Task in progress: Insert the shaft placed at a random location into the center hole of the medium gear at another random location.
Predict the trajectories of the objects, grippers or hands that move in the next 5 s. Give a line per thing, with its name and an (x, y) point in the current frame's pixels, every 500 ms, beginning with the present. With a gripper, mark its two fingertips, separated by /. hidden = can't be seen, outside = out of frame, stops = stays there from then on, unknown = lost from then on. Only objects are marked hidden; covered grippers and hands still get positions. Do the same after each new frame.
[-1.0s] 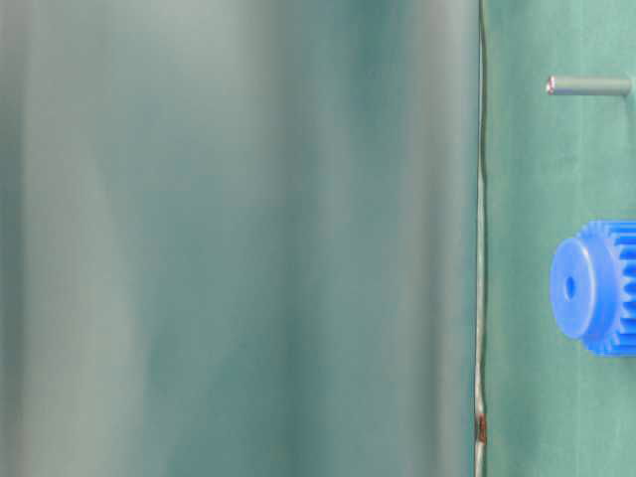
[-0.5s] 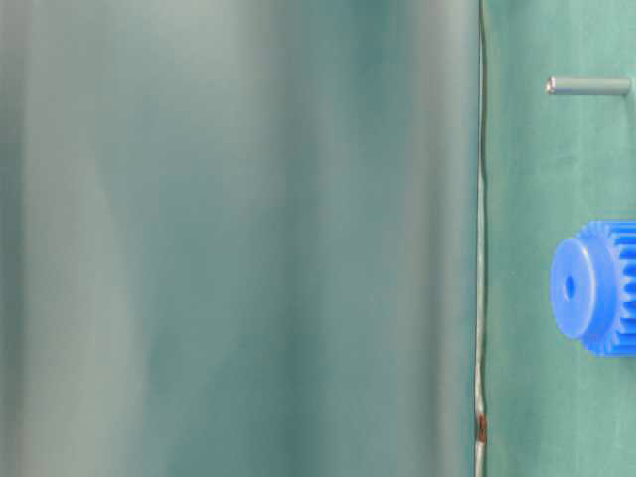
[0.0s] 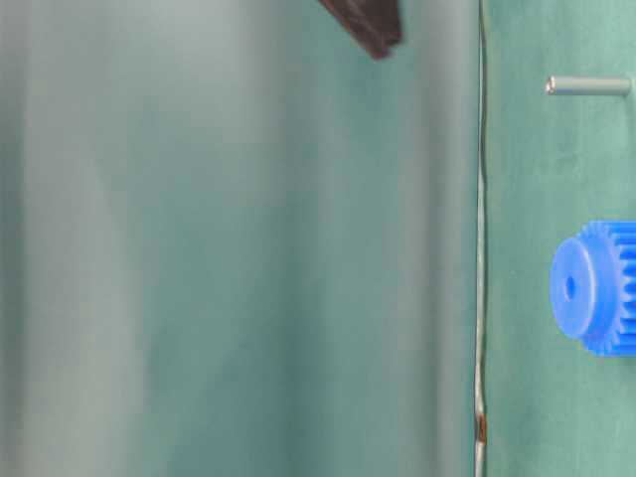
metal shaft: (588, 85) (588, 85) (588, 85) (588, 85) (555, 85) (500, 83) (498, 160) (496, 239) (499, 283) (520, 286) (530, 287)
black gripper: (381, 56)/(396, 42) (523, 86)/(495, 84) (544, 93)/(526, 87) (564, 99)/(556, 90) (528, 99)/(521, 90) (474, 97)/(468, 88) (471, 175)/(465, 166) (468, 255)/(464, 245) (471, 299)/(466, 288) (492, 305)/(487, 294) (502, 307)/(496, 296)

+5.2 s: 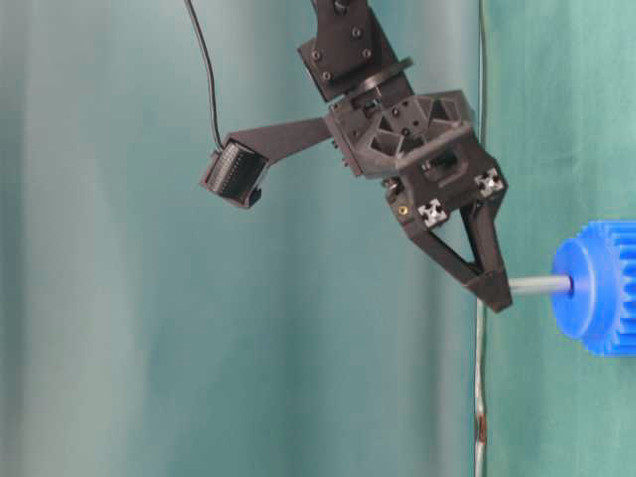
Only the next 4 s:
metal shaft: (530, 286) (507, 284) (507, 288) (528, 295) (529, 293) (533, 292) (567, 291) (582, 285) hidden
black gripper: (502, 306)/(496, 295) (478, 304)/(473, 293) (479, 309)/(474, 297) (500, 317)/(494, 305) (501, 315)/(495, 303) (505, 314)/(499, 302) (540, 312)/(533, 300) (554, 302)/(547, 291) (572, 306)/(543, 281)

